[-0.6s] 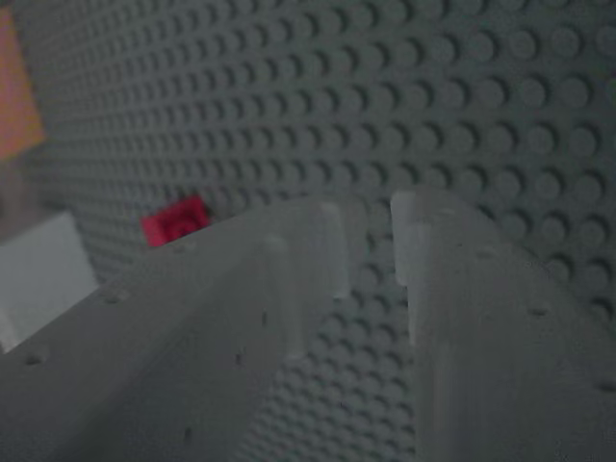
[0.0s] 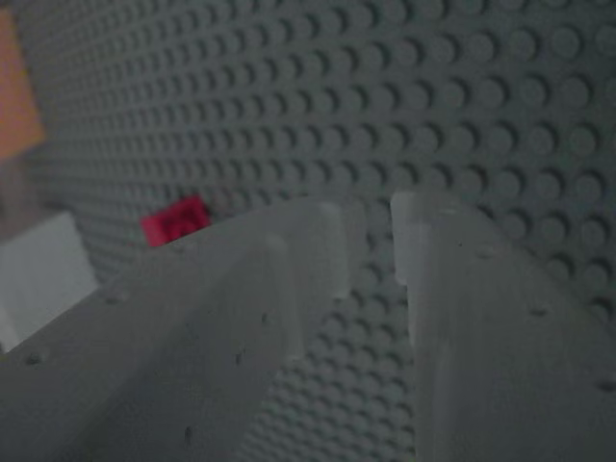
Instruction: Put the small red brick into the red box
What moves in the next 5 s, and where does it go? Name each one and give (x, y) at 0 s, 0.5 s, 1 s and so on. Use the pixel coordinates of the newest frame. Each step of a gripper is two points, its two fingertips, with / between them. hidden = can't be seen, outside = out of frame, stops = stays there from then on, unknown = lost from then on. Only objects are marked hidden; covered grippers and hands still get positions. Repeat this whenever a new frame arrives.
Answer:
small red brick: (187, 243) (221, 235) (239, 212) (214, 152) (304, 193) (332, 213) (343, 221) (349, 216) (380, 191) (475, 188) (558, 194)
gripper: (354, 223)/(395, 218) (256, 220)/(395, 215) (166, 218)/(395, 214) (126, 219)/(395, 215) (157, 219)/(395, 214) (250, 219)/(396, 214) (287, 219)/(397, 213) (283, 218)/(396, 212) (262, 218)/(395, 212) (277, 218)/(395, 213) (308, 220)/(395, 214)

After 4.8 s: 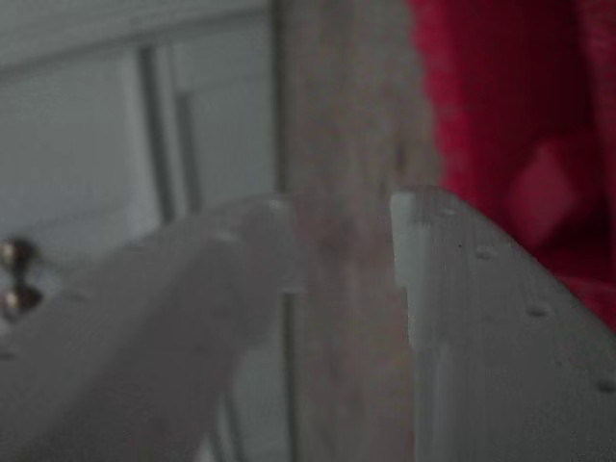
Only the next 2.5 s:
gripper: (300, 219)/(395, 214) (320, 221)/(395, 215) (340, 222)/(395, 216) (356, 223)/(395, 218) stops

